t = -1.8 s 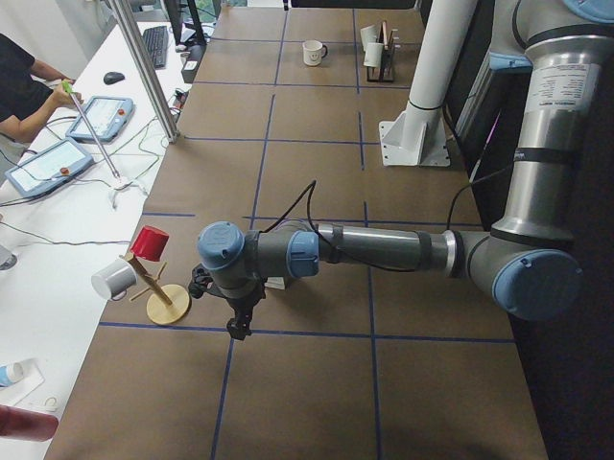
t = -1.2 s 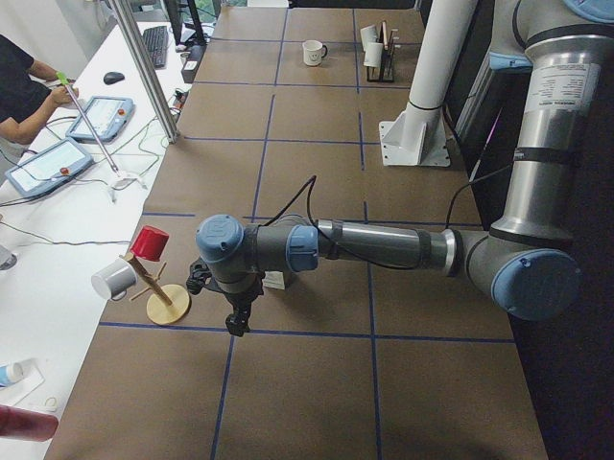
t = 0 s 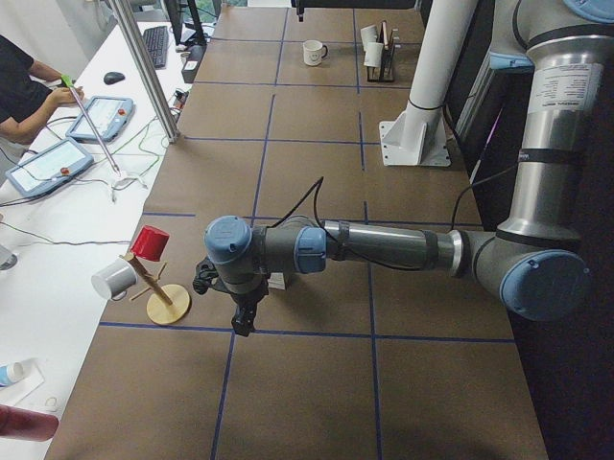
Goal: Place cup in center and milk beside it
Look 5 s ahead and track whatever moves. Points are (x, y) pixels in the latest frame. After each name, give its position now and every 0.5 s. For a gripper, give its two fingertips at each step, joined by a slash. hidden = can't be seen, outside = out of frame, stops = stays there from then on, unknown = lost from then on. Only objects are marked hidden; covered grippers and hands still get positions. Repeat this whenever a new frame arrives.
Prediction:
white mug with black handle: (314, 53) (314, 53) (314, 53) (307, 72) (299, 97) (290, 122) (286, 129) stops
robot's left gripper: (252, 331)/(265, 297) (253, 331)/(266, 297) (253, 331)/(266, 297) (253, 330)/(266, 297) (253, 330)/(266, 297) (253, 331)/(266, 297) (253, 330)/(266, 296) (253, 330)/(266, 296) (251, 324)/(264, 291) (253, 296)/(264, 263) (268, 248)/(275, 219)
robot's right gripper: (300, 28)/(298, 22) (308, 47)/(307, 41) (310, 53)/(310, 48) (307, 51)/(307, 50) (305, 83)/(305, 82) (289, 119)/(290, 118) (283, 123)/(283, 123) (281, 122)/(281, 121) (278, 117)/(281, 111) (278, 78)/(283, 71) (284, 49)/(286, 42)

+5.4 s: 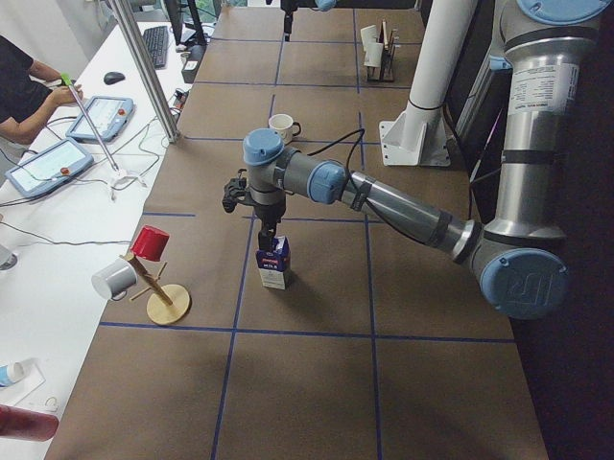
blue and white milk carton: (274, 264) (274, 264) (274, 264) (274, 262) (273, 250) (278, 195) (283, 140) (282, 133) stops
robot's left gripper: (268, 255)/(275, 228) (267, 257)/(275, 231) (268, 266)/(276, 241) (268, 269)/(276, 246) (265, 236)/(269, 226) (279, 162)/(279, 153) (284, 132)/(284, 125) (281, 131)/(281, 124) (280, 129)/(280, 123) (279, 130)/(279, 119) (276, 133)/(277, 116)

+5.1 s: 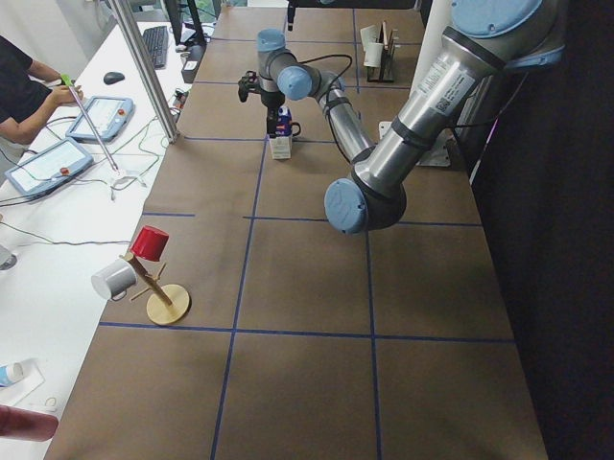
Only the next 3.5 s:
robot's left gripper: (273, 139)/(276, 121) (255, 182)/(264, 161) (226, 257)/(244, 231) (226, 321)/(243, 288) (248, 330)/(259, 295) (260, 328)/(270, 293) stops
robot's right gripper: (289, 37)/(291, 30) (291, 20)/(291, 13) (296, 4)/outside (301, 1)/outside (303, 4)/outside stops

